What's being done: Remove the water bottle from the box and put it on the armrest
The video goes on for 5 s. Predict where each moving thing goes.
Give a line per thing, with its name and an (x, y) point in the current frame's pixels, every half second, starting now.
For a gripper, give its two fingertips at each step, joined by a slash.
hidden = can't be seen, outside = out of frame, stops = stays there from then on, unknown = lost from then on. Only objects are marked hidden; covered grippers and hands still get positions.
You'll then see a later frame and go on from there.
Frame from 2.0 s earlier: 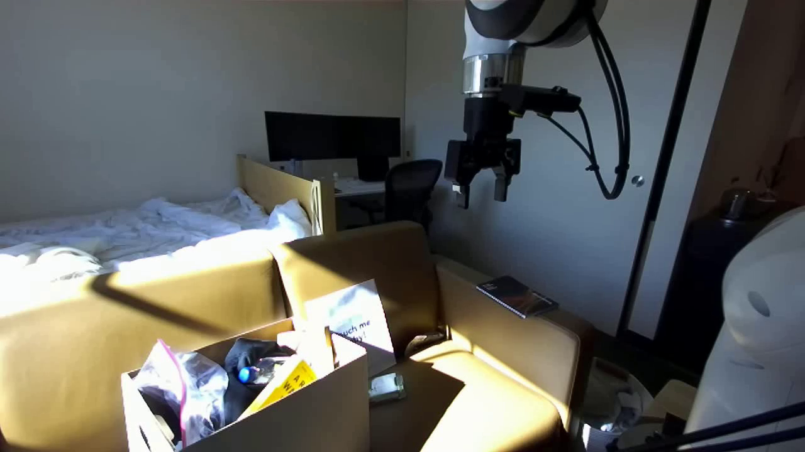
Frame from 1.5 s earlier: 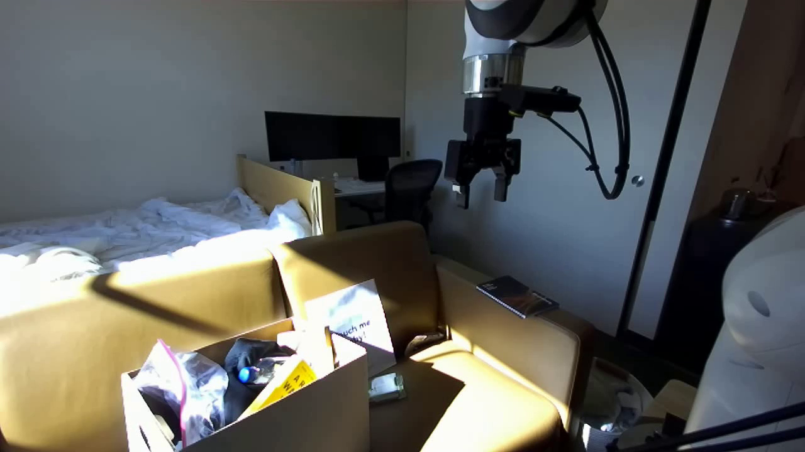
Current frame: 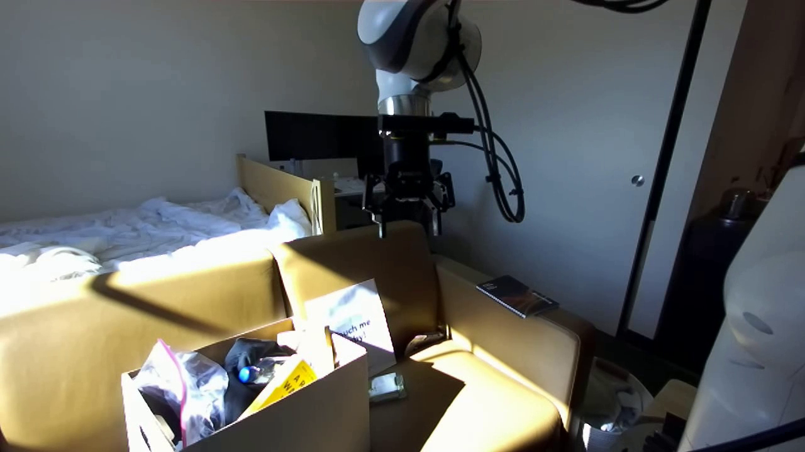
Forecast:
gripper: (437, 236)/(387, 239) (436, 239)/(385, 243) (387, 264)/(341, 280) (339, 289)/(300, 318) (331, 291)/(293, 319) (300, 320)/(268, 346) (305, 340)/(276, 366) (308, 348)/(285, 358) (277, 335)/(254, 330) (253, 326)/(228, 317) (250, 339)/(220, 331)

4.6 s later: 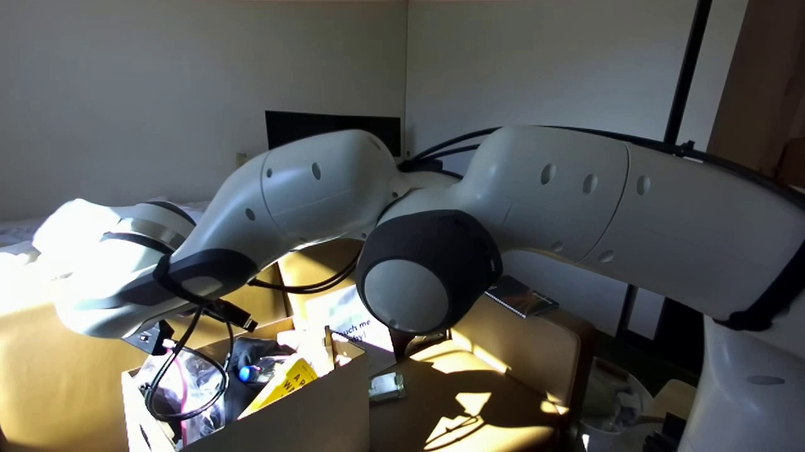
gripper: (253, 326)/(228, 316) (249, 346)/(218, 338) (232, 362)/(196, 355) (207, 366)/(165, 363) (244, 367)/(207, 372) (280, 376)/(249, 383) (278, 377)/(246, 382) (272, 355)/(239, 356) (247, 371)/(211, 368) (247, 352)/(211, 350) (246, 378)/(210, 378)

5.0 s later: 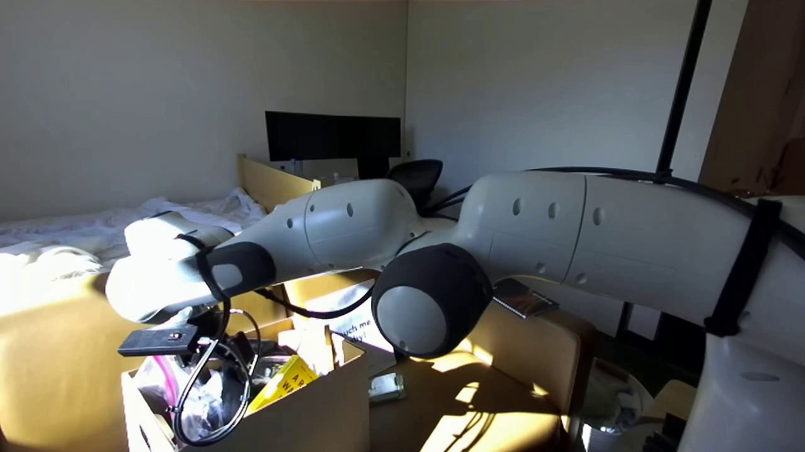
clear water bottle with blue cap: (263, 372) (265, 372) (265, 372) (265, 372) (265, 372) (265, 373) (270, 371) (280, 365) (290, 358) stops
gripper: (246, 378)/(210, 378) (274, 376)/(242, 378) (279, 355)/(249, 356) (280, 362)/(251, 362) (267, 370)/(237, 366) (254, 381)/(231, 376) (245, 379)/(231, 376) (239, 337)/(225, 334) (248, 266)/(234, 265) (282, 262)/(260, 263) (307, 258)/(276, 253)

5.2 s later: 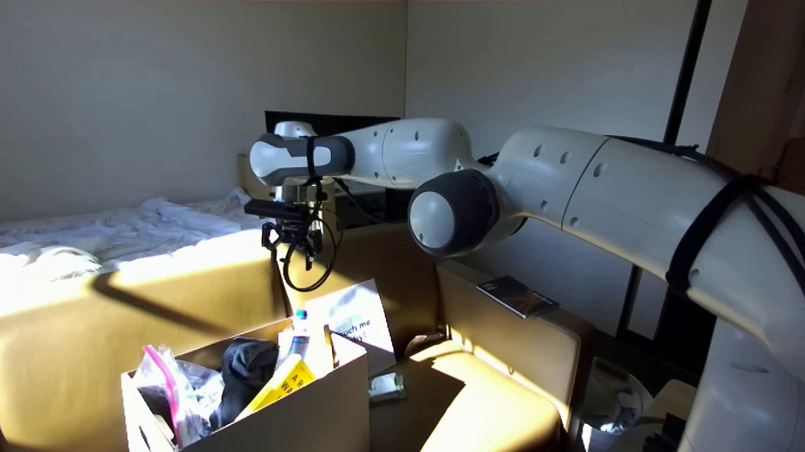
gripper: (308, 269)/(277, 264) (314, 313)/(284, 309) (312, 330)/(288, 322) (315, 318)/(294, 308) (304, 314)/(295, 308) (304, 313)/(290, 304) (303, 315)/(277, 304) (298, 328)/(268, 319) (311, 320)/(281, 314) stops

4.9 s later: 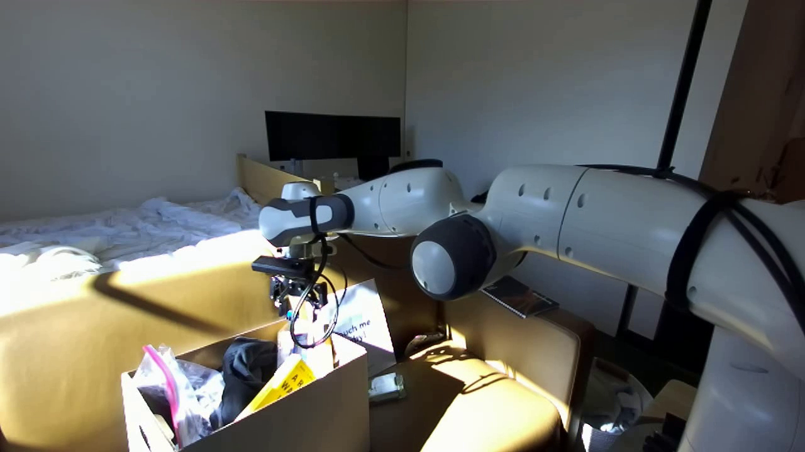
clear water bottle with blue cap: (291, 355) (291, 355) (295, 355) (294, 355) (293, 354) (294, 350) (306, 311) (328, 260) (358, 241) (391, 223) (387, 218)
gripper: (314, 321)/(285, 316) (315, 322)/(293, 318) (311, 321)/(300, 319) (312, 321)/(293, 318) (307, 321)/(296, 319) (305, 316)/(294, 314) (308, 276)/(296, 277) (327, 227)/(316, 231) (355, 209)/(347, 212) (386, 194)/(380, 196) (381, 178)/(375, 177)

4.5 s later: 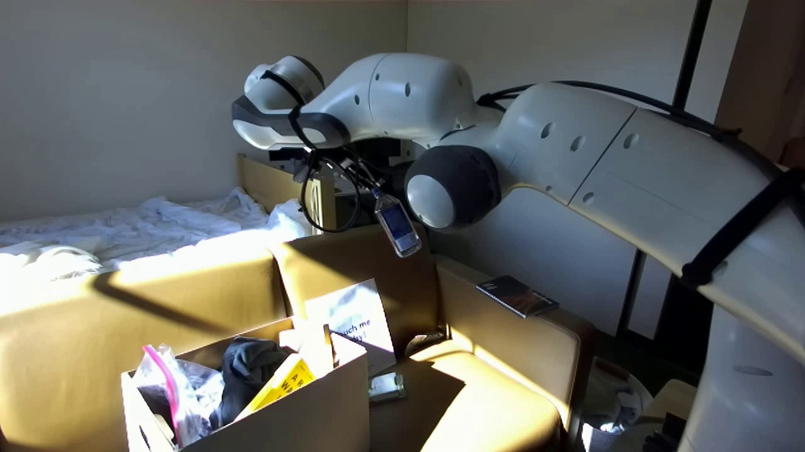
clear water bottle with blue cap: (394, 222) (387, 218) (380, 213) (392, 213) (431, 209) (452, 212) (473, 214) (495, 215) (517, 216) (546, 207) (547, 212)
gripper: (387, 192)/(382, 194) (380, 178)/(374, 177) (375, 181)/(370, 179) (390, 191)/(386, 187) (434, 186)/(433, 182) (454, 191)/(456, 186) (467, 197)/(472, 193) (490, 203)/(496, 199) (512, 191)/(519, 187) (531, 180)/(539, 174) (537, 181)/(546, 175)

